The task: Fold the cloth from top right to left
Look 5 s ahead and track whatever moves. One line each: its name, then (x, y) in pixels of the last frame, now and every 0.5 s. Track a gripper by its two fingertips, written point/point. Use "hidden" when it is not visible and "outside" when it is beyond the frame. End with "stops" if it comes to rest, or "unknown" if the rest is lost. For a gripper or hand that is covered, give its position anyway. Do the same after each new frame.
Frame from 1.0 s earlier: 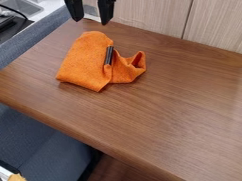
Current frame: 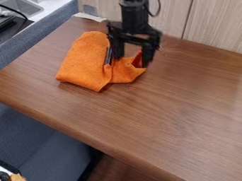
orange cloth: (98, 62) (98, 63) (101, 65) (101, 64) (95, 58) (84, 51) (78, 59) (79, 60) (80, 62) (83, 62) (84, 62)
black robot gripper: (119, 59)/(146, 67) (122, 73)/(143, 80) (131, 78)/(138, 81) (130, 73)/(135, 75) (115, 42)/(119, 42) (69, 31)/(73, 32) (44, 55)/(49, 55) (44, 67)/(54, 69) (44, 79)/(59, 84) (42, 62)/(65, 69) (37, 37)/(63, 44)

